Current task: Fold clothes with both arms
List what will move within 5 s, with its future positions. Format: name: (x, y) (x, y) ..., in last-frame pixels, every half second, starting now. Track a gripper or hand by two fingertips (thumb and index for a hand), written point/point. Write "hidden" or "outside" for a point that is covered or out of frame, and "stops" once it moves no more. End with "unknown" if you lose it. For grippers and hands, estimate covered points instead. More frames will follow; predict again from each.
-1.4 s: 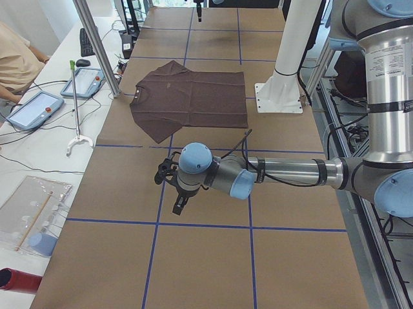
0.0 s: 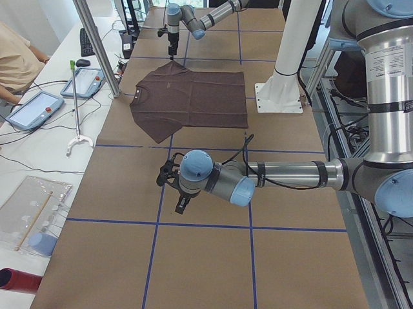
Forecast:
robot's left gripper: (181, 207)/(191, 186) (181, 206)/(191, 186) (181, 206)/(191, 185) (181, 206)/(191, 185) (181, 206)/(191, 185) (182, 202)/(191, 180) (175, 180)/(183, 160) (162, 151)/(166, 135) (160, 143)/(161, 129) (162, 144)/(162, 133) (160, 144)/(160, 134)
robot's right gripper: (172, 60)/(176, 55) (172, 62)/(175, 57) (172, 62)/(174, 59) (173, 62)/(173, 62) (169, 67)/(169, 67) (165, 79)/(165, 79) (162, 80)/(164, 76) (165, 63)/(169, 59) (165, 55)/(170, 51) stops

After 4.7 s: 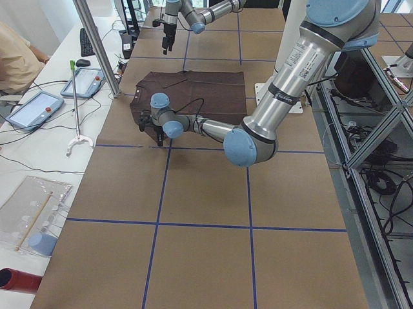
robot's left gripper: (161, 145)/(161, 135) (159, 140)/(159, 135) (158, 126)/(158, 126) (160, 111)/(160, 110) (162, 102)/(162, 96) (187, 94)/(186, 81) (197, 93)/(195, 81) (199, 94)/(196, 81) stops
robot's right gripper: (165, 55)/(170, 51) (166, 55)/(170, 52) (166, 55)/(171, 52) (167, 56)/(172, 52) (173, 56)/(177, 53) (199, 64)/(203, 61) (226, 66)/(231, 63) (235, 70)/(241, 65) (240, 73)/(246, 68) (240, 74)/(244, 70) (239, 74)/(243, 70)

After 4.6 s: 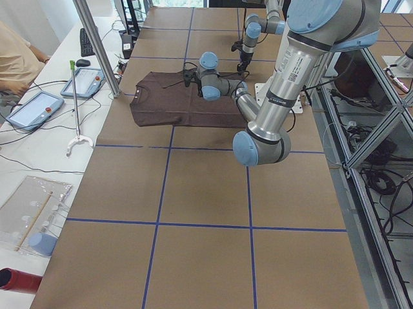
human hand on the right: outside outside outside (30, 49)/(27, 55) outside outside outside outside outside (2, 21)/(0, 17) (2, 22)/(0, 18)

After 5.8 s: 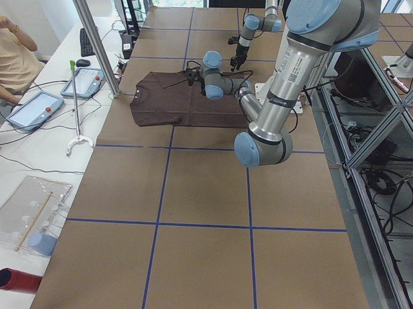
human hand on the right: (3, 22)/(0, 18) (18, 37)/(17, 37) (33, 52)/(34, 55) (42, 60)/(44, 64) (43, 61)/(46, 64) (44, 61)/(46, 64) (44, 61)/(46, 64) (44, 61)/(47, 64) (45, 61)/(47, 64) outside outside
robot's left gripper: (203, 92)/(200, 79) (204, 91)/(201, 77) (204, 92)/(201, 79) (205, 93)/(202, 80) (205, 93)/(202, 80) (205, 93)/(202, 80) (205, 93)/(202, 80) (206, 92)/(203, 78) (213, 97)/(209, 84) (240, 117)/(234, 107) (244, 128)/(239, 118)
robot's right gripper: (233, 71)/(237, 69) (239, 74)/(245, 71) (239, 75)/(245, 71) (237, 74)/(242, 71) (237, 73)/(240, 71) (237, 72)/(242, 69) (238, 73)/(243, 70) (241, 73)/(242, 72) (243, 71)/(243, 70) stops

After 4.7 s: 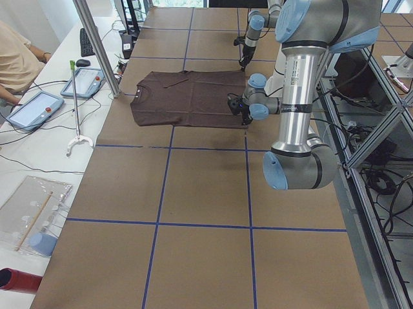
dark brown T-shirt: (190, 99) (190, 99) (190, 99) (190, 99) (192, 99) (196, 98) (195, 98) (187, 99) (180, 100) (176, 100) (173, 101)
robot's left gripper: (243, 124)/(238, 113) (244, 128)/(239, 119) (247, 129)/(242, 120) (249, 129)/(245, 122) (248, 124)/(248, 124) (257, 112)/(257, 112) (251, 100)/(251, 100) (212, 100)/(212, 100) (176, 112)/(176, 112) (158, 121)/(158, 121) (155, 124)/(154, 121)
robot's right gripper: (243, 70)/(243, 70) (243, 70)/(243, 69) (243, 70)/(243, 69) (243, 70)/(243, 69) (243, 69)/(243, 69) (247, 67)/(247, 67) (236, 60)/(236, 59) (203, 58)/(203, 57) (179, 62)/(180, 62) (167, 67)/(168, 67) (162, 68)/(164, 67)

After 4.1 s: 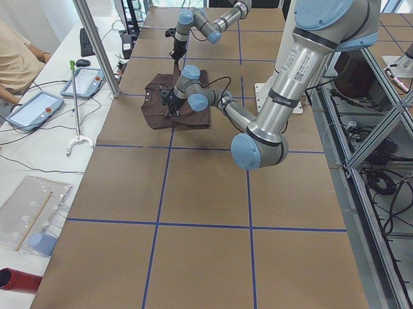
dark brown T-shirt: (177, 100) (175, 100) (173, 101) (172, 101) (172, 101) (172, 101) (172, 101) (172, 101) (187, 97) (206, 93) (224, 88)
robot's left gripper: (168, 117)/(168, 117) (157, 123)/(156, 122) (155, 122)/(154, 118) (152, 117)/(151, 113) (151, 119)/(150, 115) (151, 120)/(150, 115) (151, 122)/(150, 117) (151, 123)/(150, 118) (155, 119)/(154, 114) (172, 107)/(171, 102) (192, 102)/(190, 97)
robot's right gripper: (176, 64)/(176, 63) (165, 68)/(166, 67) (161, 68)/(164, 67) (167, 69)/(173, 67) (194, 70)/(200, 68) (202, 74)/(208, 72) (202, 74)/(205, 73) (201, 73)/(202, 73) (223, 66)/(223, 66) (263, 62)/(264, 61) (250, 60)/(255, 55)

